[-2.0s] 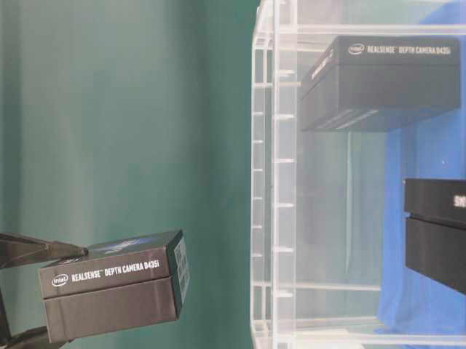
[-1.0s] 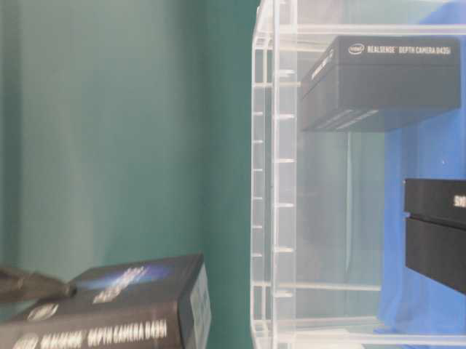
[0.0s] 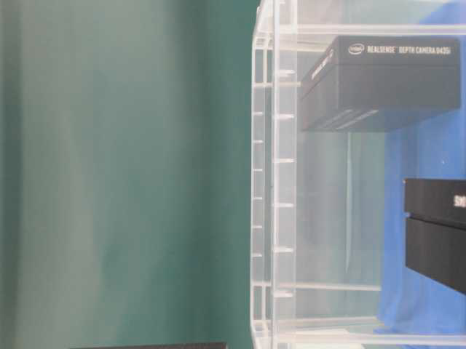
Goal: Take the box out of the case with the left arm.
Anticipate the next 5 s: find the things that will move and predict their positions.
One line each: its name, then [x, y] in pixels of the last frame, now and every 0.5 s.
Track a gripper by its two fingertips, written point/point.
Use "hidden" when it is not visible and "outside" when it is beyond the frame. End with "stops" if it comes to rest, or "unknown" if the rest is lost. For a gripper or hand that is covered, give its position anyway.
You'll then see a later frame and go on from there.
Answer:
black RealSense camera box: [157, 347] [214, 347] [324, 345] hidden hidden hidden hidden hidden hidden hidden hidden

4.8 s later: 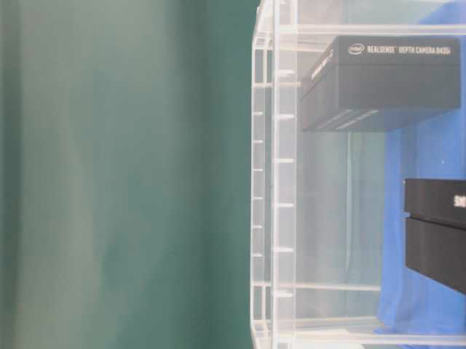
black two-finger gripper: outside outside outside outside outside [220, 165]/[234, 238] [241, 66]/[257, 138] [243, 44]/[257, 119] [244, 41]/[259, 116] stops

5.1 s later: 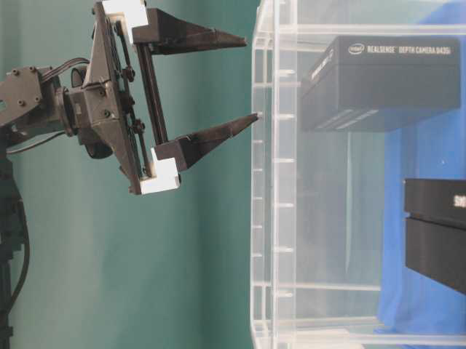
black RealSense camera box: [380, 83] [380, 83] [380, 83] [380, 82] [380, 83] [380, 86] [379, 87] [377, 92] [304, 93] [212, 94] [148, 96]
black two-finger gripper: [247, 42]/[261, 116] [248, 43]/[261, 116] [261, 55]/[269, 127] [302, 55]/[309, 124] [337, 56]/[343, 122] [363, 57]/[366, 123] [374, 60]/[376, 122] [370, 66]/[373, 127] [297, 66]/[302, 131] [210, 66]/[220, 135] [155, 68]/[166, 140]

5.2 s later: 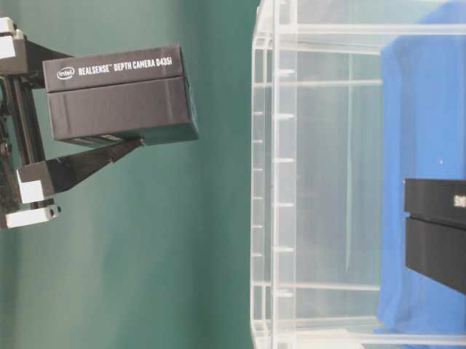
black RealSense camera box: [120, 97] [120, 97] [120, 97] [118, 96] [101, 76] [75, 54] [72, 52] [155, 54] [336, 58] [425, 68] [435, 57]
black two-finger gripper: [131, 69]/[143, 142] [131, 69]/[143, 142] [131, 69]/[143, 142] [130, 66]/[142, 140] [117, 45]/[130, 130] [88, 17]/[103, 121] [82, 5]/[100, 125] [157, 2]/[174, 126] [336, 6]/[349, 128] [462, 9]/[465, 126] [465, 0]/[465, 108]

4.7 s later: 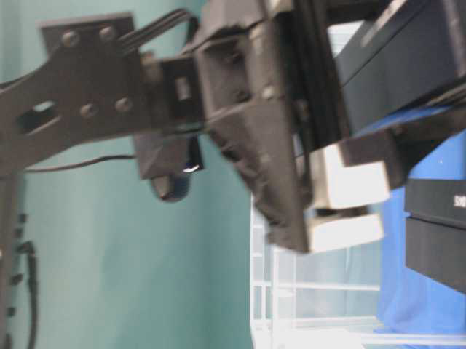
black RealSense camera box: [430, 58] [438, 57] [442, 55] [444, 62] [446, 67] stops
black two-finger gripper: [465, 0]/[465, 106] [465, 0]/[465, 109] [465, 0]/[465, 100] [465, 0]/[465, 111] [398, 0]/[409, 121] [282, 0]/[309, 122] [246, 2]/[274, 126] [232, 132]/[245, 265] outside outside outside

